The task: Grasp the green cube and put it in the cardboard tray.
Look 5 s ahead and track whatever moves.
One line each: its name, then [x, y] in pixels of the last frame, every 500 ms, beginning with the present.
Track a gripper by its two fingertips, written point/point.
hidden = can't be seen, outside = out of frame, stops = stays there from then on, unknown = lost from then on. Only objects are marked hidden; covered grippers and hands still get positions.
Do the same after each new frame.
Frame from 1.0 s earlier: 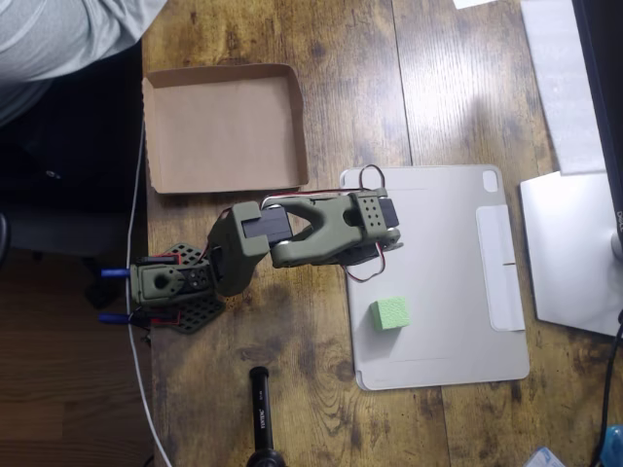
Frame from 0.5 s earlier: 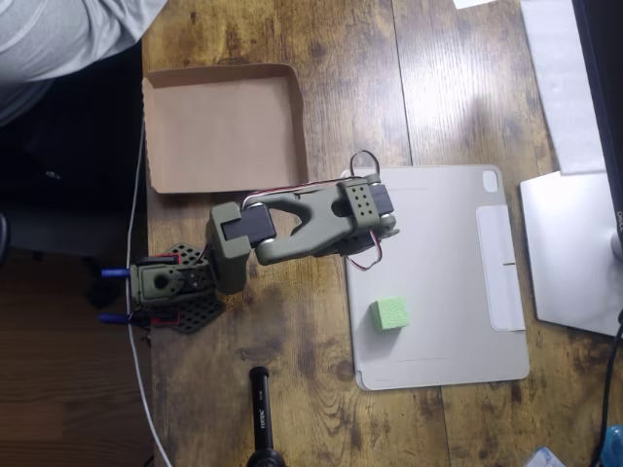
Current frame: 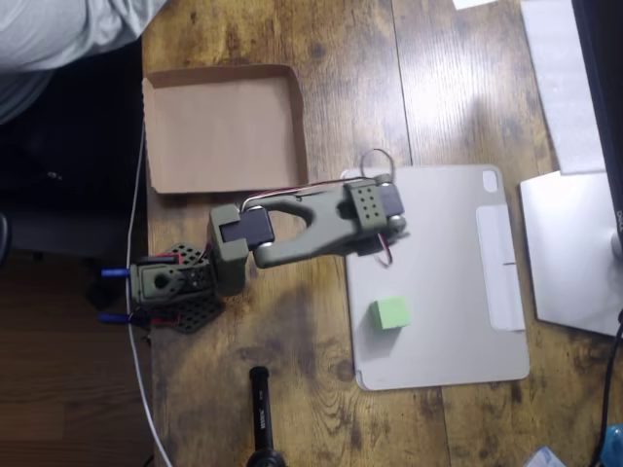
green cube: [389, 313] [389, 313] [389, 313] hidden hidden hidden hidden [354, 237] [302, 180] [267, 163] hidden
gripper: [304, 257]/[304, 257] [374, 299]/[375, 299] [374, 317]/[384, 316] [366, 316]/[389, 313] [367, 317]/[385, 315] [367, 317]/[381, 315] [365, 306]/[379, 305] [344, 241]/[358, 236] [274, 191]/[285, 181] [235, 168]/[241, 155] [229, 166]/[234, 154]

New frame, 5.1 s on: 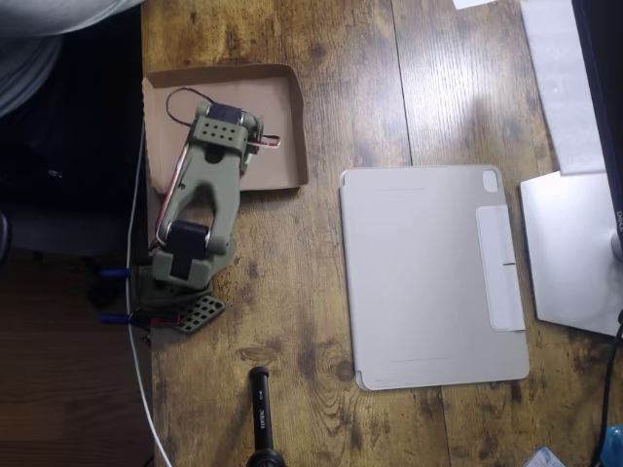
gripper: [231, 170]/[236, 157] [234, 174]/[239, 162] [242, 170]/[254, 147] [285, 180]/[299, 163] [286, 264]/[296, 262] [277, 268]/[287, 268] [278, 273]/[278, 273] stops

